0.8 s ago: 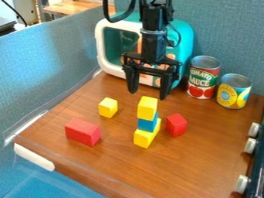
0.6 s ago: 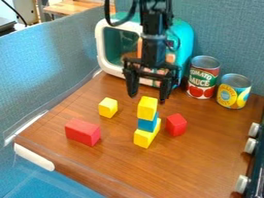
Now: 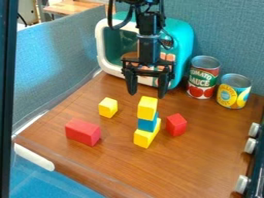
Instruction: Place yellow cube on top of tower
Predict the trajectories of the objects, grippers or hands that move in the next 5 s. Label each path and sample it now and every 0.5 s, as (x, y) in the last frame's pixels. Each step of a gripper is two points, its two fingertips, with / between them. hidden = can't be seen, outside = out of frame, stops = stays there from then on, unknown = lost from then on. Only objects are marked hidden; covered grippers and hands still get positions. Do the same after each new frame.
yellow cube: (108, 107) (108, 107) (108, 107) (108, 108) (110, 108) (116, 101) (128, 86) (135, 76) (141, 77) (146, 84) (144, 89)
black robot gripper: (132, 94)/(160, 98) (121, 91)/(149, 93) (107, 98)/(134, 100) (97, 104)/(121, 106) (101, 106)/(118, 108) (106, 99)/(125, 100) (116, 83)/(136, 86) (124, 74)/(144, 77) (129, 74)/(150, 78) (134, 81)/(155, 85) (132, 86)/(153, 91)

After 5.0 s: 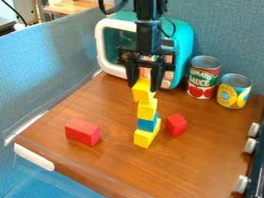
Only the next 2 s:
yellow cube: (144, 89) (146, 91) (147, 93) stops
black robot gripper: (132, 86)/(153, 91) (133, 88)/(155, 92) (135, 89)/(157, 93) (134, 87)/(160, 91) (133, 78)/(163, 82)

